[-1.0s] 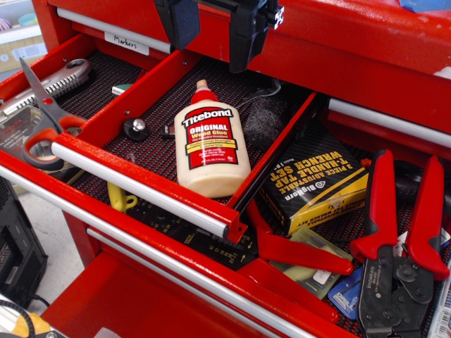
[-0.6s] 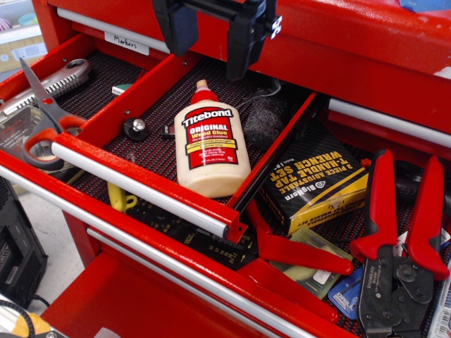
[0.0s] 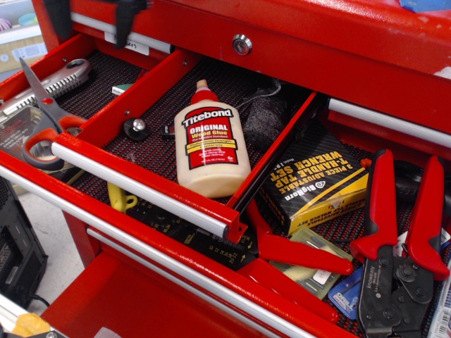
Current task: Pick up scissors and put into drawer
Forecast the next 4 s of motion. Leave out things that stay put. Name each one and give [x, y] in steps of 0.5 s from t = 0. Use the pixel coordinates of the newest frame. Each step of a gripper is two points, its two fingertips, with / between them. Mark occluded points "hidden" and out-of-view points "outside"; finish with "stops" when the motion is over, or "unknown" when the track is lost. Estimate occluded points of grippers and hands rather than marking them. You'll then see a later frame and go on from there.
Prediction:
scissors with orange and gray handles: [51, 125] [51, 125] [51, 125] [49, 128] [41, 123] [8, 70] [73, 10] [149, 63] [224, 117]
black robot gripper: [64, 40]/[120, 48] [37, 72]/[90, 72] [31, 111]/[80, 106] [31, 121]/[68, 112] [27, 104]/[55, 101] [4, 56]/[20, 51] outside outside [187, 99]/[214, 85]

